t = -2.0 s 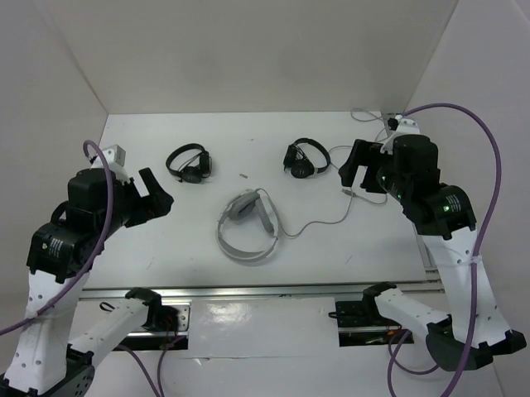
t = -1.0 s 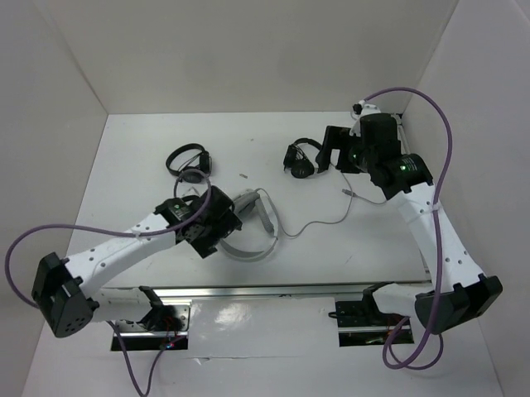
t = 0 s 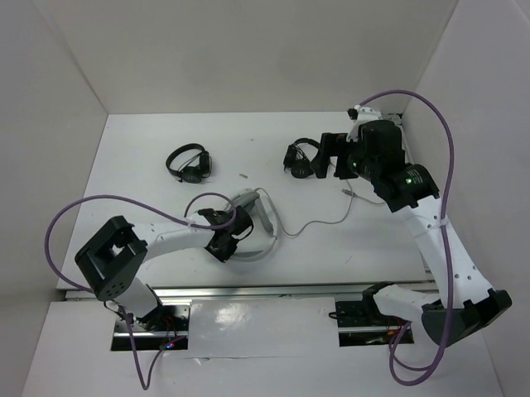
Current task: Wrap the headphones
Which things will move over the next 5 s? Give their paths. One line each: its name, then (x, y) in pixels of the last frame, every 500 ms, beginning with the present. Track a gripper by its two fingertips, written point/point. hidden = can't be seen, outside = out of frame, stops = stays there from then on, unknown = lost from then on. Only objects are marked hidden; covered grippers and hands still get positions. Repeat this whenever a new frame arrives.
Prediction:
white wired headphones: (248, 225) (237, 198) (226, 171) (218, 152) (215, 148) (205, 147) (221, 175) (254, 202) (226, 179) (223, 187) (252, 212)
robot's left gripper: (228, 256)/(228, 255) (186, 197)/(187, 197) (143, 148)/(144, 148) (170, 156)/(171, 156) (167, 154)/(168, 154) (147, 152)/(147, 152) (182, 171)/(183, 171) (216, 181)/(217, 181) (178, 168)/(178, 169) (182, 175)/(183, 175) (223, 192)/(223, 193)
robot's right gripper: (311, 164)/(340, 162) (300, 192)/(317, 172) (288, 199)/(298, 171) (271, 193)/(280, 165) (257, 198)/(264, 178) (269, 189)/(269, 189) (295, 159)/(295, 159) (295, 178)/(295, 178) (287, 184)/(287, 184) (297, 160)/(297, 160) (276, 173)/(276, 173)

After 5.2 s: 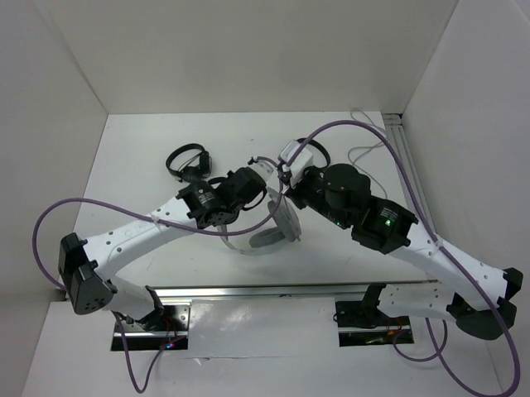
white wired headphones: (262, 221) (265, 222) (265, 221) (264, 225) (264, 219) (249, 190) (227, 134) (214, 115) (224, 183) (250, 222) (267, 239)
robot's left gripper: (228, 197)/(228, 197) (233, 197)/(233, 198) (231, 196)/(232, 196) (236, 197)/(236, 197) (234, 186)/(234, 186) (213, 167)/(214, 167) (183, 130)/(183, 130) (154, 115)/(154, 115) (190, 178)/(190, 178) (226, 218)/(227, 218) (235, 225)/(236, 225)
robot's right gripper: (278, 175)/(278, 175) (280, 175)/(280, 175) (268, 184)/(268, 184) (273, 177)/(273, 177) (257, 194)/(261, 186) (241, 207)/(244, 195) (237, 221)/(237, 219) (236, 257)/(236, 257) (244, 224)/(244, 224) (280, 175)/(280, 175) (278, 153)/(278, 153)

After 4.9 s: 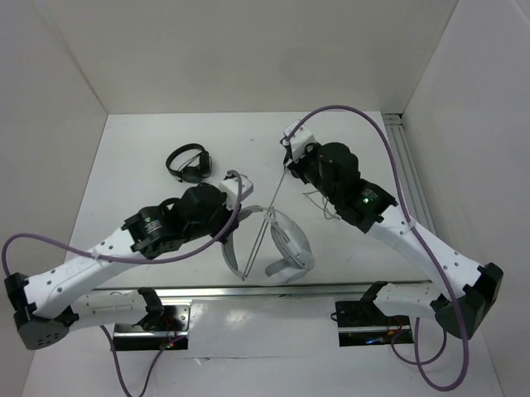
white wired headphones: (268, 244) (263, 220) (254, 158) (223, 94) (239, 142) (257, 192) (275, 218) (266, 218) (256, 192) (250, 169) (236, 139)
robot's left gripper: (237, 225)/(237, 225) (226, 194)/(227, 194) (204, 149)/(204, 149) (169, 101)/(170, 101) (196, 155)/(196, 155) (207, 187)/(207, 187) (242, 206)/(242, 206) (227, 197)/(227, 197) (209, 172)/(209, 172) (200, 156)/(201, 156) (187, 134)/(188, 134)
robot's right gripper: (296, 152)/(296, 152) (262, 163)/(262, 163) (242, 197)/(243, 194) (246, 243)/(246, 243) (250, 230)/(250, 230) (285, 177)/(285, 177) (293, 153)/(293, 153) (256, 170)/(256, 170) (225, 194)/(225, 192) (217, 211)/(217, 209) (233, 237)/(233, 237)

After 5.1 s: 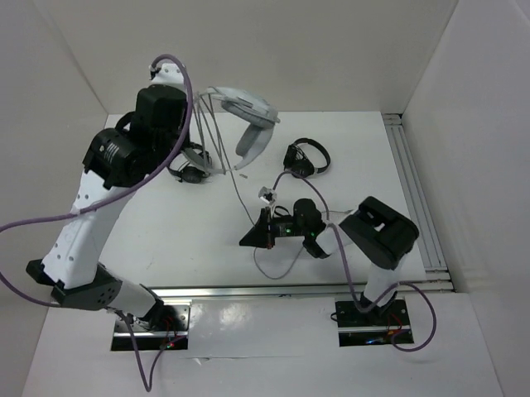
white wired headphones: (232, 130) (227, 153) (250, 202) (270, 218) (268, 215) (266, 199) (264, 170) (246, 123) (224, 119) (210, 149) (226, 182)
robot's left gripper: (180, 128)/(180, 128) (176, 155)/(177, 155) (208, 197)/(208, 197) (228, 208)/(228, 208) (227, 200)/(227, 200) (225, 176)/(226, 177) (220, 152)/(221, 152) (195, 113)/(195, 114) (176, 106)/(177, 106) (164, 159)/(165, 159) (191, 179)/(192, 179)
robot's right gripper: (238, 242)/(238, 242) (222, 263)/(222, 263) (273, 191)/(273, 191) (289, 158)/(289, 158) (272, 158)/(272, 158) (241, 161)/(241, 161) (224, 192)/(224, 189) (226, 224)/(226, 224) (221, 261)/(221, 261) (238, 232)/(238, 232) (268, 182)/(268, 182)

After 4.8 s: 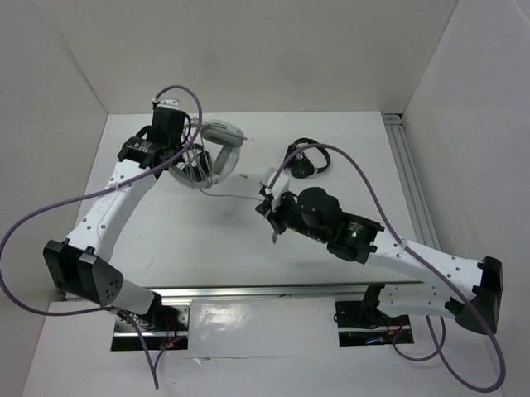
white wired headphones: (207, 153) (246, 212) (256, 222) (255, 230) (255, 212) (256, 205) (253, 198) (241, 196) (221, 212) (221, 224) (220, 233)
robot's left gripper: (168, 155)/(168, 155) (211, 202)/(212, 202) (221, 203)/(222, 203) (225, 200)/(225, 200) (218, 181)/(218, 182) (217, 175)/(218, 175) (209, 172)/(209, 172) (195, 181)/(195, 181) (175, 208)/(175, 208) (172, 225)/(173, 225) (179, 238)/(180, 238)
robot's right gripper: (256, 208)/(256, 208) (271, 174)/(271, 174) (275, 161)/(275, 161) (262, 167)/(263, 165) (253, 194)/(256, 189) (253, 207)/(261, 194) (261, 225)/(272, 213) (280, 223)/(297, 217) (296, 210)/(315, 208) (297, 205)/(317, 202) (290, 212)/(310, 207)

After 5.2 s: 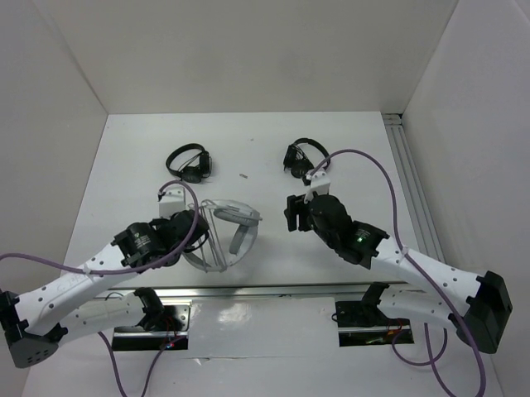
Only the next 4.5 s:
white wired headphones: (219, 234) (213, 211) (215, 209) (218, 221) (218, 224) (213, 209) (205, 198) (199, 200) stops
robot's left gripper: (181, 237)/(181, 237) (179, 219)/(179, 219) (182, 216)/(182, 216) (173, 228)/(174, 228) (183, 235)/(183, 235) (188, 224)/(189, 224) (177, 219)/(178, 218) (157, 224)/(176, 216) (150, 204)/(178, 195) (137, 211)/(166, 212)
robot's right gripper: (285, 211)/(305, 205) (278, 222)/(296, 213) (273, 225)/(291, 215) (269, 220)/(287, 210) (265, 219)/(284, 208) (258, 228)/(275, 214) (256, 232)/(272, 217) (255, 231)/(272, 216) (255, 218)/(282, 202) (298, 216)/(327, 207)

